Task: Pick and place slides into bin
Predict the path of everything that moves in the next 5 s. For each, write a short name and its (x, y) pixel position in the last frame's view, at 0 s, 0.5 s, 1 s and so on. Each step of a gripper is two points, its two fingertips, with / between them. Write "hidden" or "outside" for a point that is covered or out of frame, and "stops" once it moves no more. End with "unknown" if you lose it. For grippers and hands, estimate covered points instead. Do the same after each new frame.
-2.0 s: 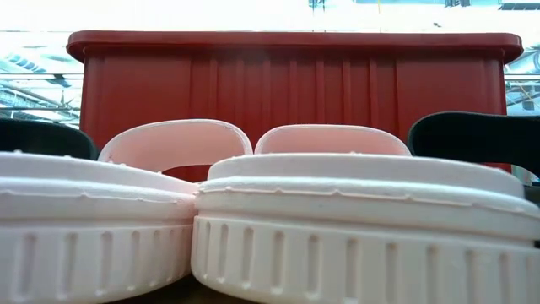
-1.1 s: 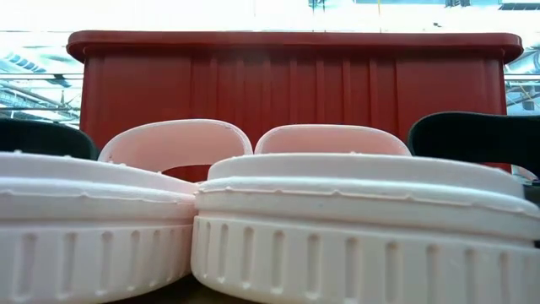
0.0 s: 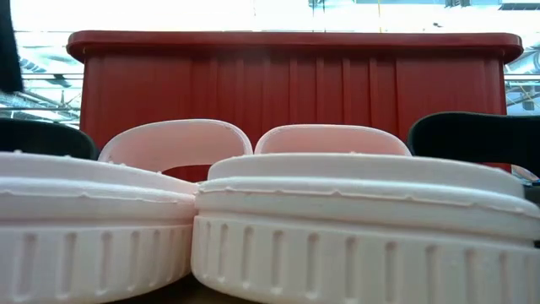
black slide sandal: (34, 176) (34, 176) (48, 177) (61, 177) (59, 169) (59, 116) (47, 153) (39, 175) stops
pink slide sandal: (359, 223) (359, 223) (354, 221) (346, 220) stops
left gripper: (13, 91)/(2, 88) (27, 167)/(34, 155) (63, 180)/(72, 170) (91, 191)/(100, 184) (94, 184)/(101, 179) (83, 133)/(91, 128) outside outside outside (46, 106)/(37, 98) (66, 184)/(74, 176)

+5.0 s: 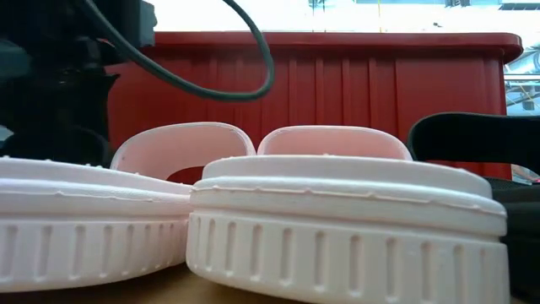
black slide sandal: (42, 177) (38, 148) hidden hidden hidden (179, 24) hidden hidden hidden hidden hidden
left gripper: (66, 184)/(74, 176) (57, 154)/(66, 149) outside outside outside outside outside outside (168, 112)/(183, 110) (154, 99)/(172, 97) (148, 75)/(165, 73)

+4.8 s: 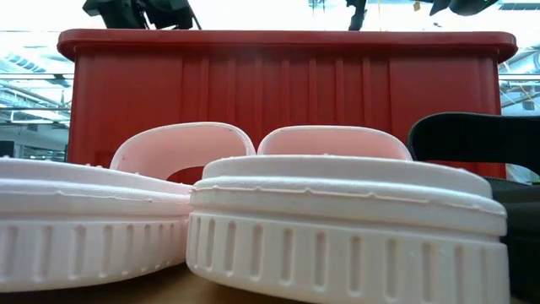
pink slide sandal: (115, 209) (115, 209) (115, 209) (115, 209) (115, 209) (115, 209) (114, 205) (114, 200) (117, 177) (124, 101) (105, 91)
pink slide sandal: (346, 220) (346, 220) (346, 220) (346, 220) (346, 220) (346, 220) (343, 219) (340, 219) (337, 218) stops
left gripper: (143, 86)/(162, 84) (156, 57)/(170, 56) outside outside outside outside outside outside (224, 176)/(237, 161) (216, 150)/(226, 145) (196, 135)/(206, 131)

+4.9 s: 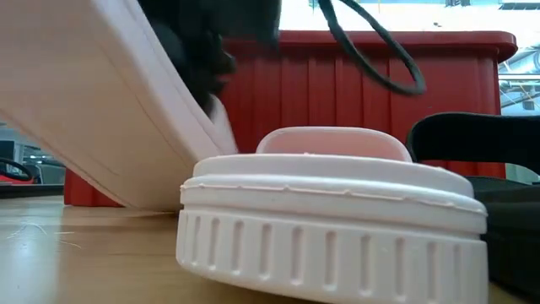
left gripper: (196, 135)/(206, 131) outside outside outside outside (232, 63)/(240, 61) (247, 94)/(257, 92) (263, 125)/(273, 122) (266, 136)/(277, 134) (264, 137)/(279, 134) (262, 137)/(282, 134)

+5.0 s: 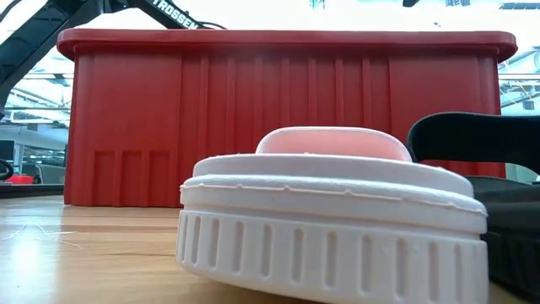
pink slide sandal: (333, 217) (333, 217) (333, 217) (333, 217) (333, 217) (333, 217) (333, 217) (333, 217) (318, 196) (298, 134) (302, 70)
left gripper: (262, 137)/(282, 134) (262, 127)/(283, 124) (246, 101)/(267, 99) (238, 62)/(255, 59) outside outside outside (304, 62)/(317, 41) (313, 143)/(320, 136) (313, 153)/(321, 148) (312, 122)/(321, 118)

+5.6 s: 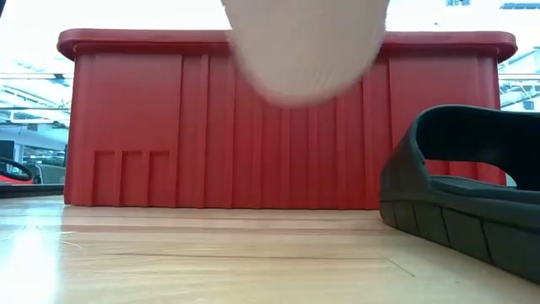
pink slide sandal: (304, 13) hidden hidden hidden (243, 3) hidden hidden hidden hidden hidden hidden
left gripper: outside outside outside outside outside (217, 66)/(228, 65) (203, 98)/(215, 96) (206, 112)/(220, 110) (205, 115)/(223, 113) stops

